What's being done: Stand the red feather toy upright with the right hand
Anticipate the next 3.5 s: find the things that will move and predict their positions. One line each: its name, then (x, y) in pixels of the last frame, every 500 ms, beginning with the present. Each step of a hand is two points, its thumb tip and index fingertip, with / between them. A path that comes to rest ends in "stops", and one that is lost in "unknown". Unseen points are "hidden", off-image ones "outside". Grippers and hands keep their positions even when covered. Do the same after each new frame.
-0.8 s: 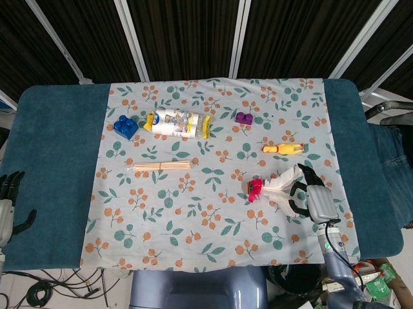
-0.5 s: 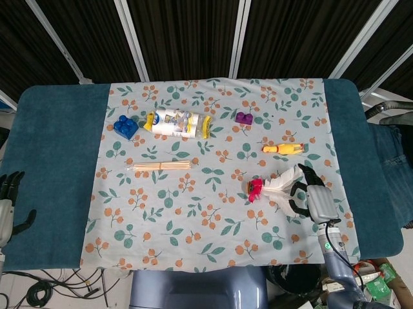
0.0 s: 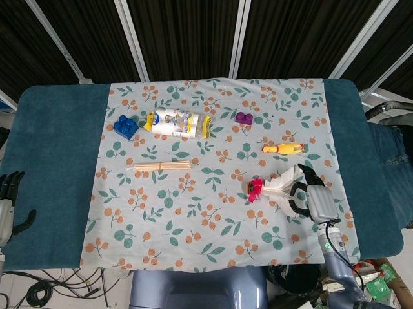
red shuttlecock toy with white feathers: (274, 190) (273, 189) (267, 186) (259, 183) (250, 181) (246, 180) stops
right robot hand: (290, 201)/(292, 194) (290, 199)/(291, 193) (280, 194)/(281, 188) (268, 187)/(268, 181) (255, 181)/(247, 159) (252, 177)/(240, 143) (281, 173)/(277, 135) (325, 189)/(329, 151)

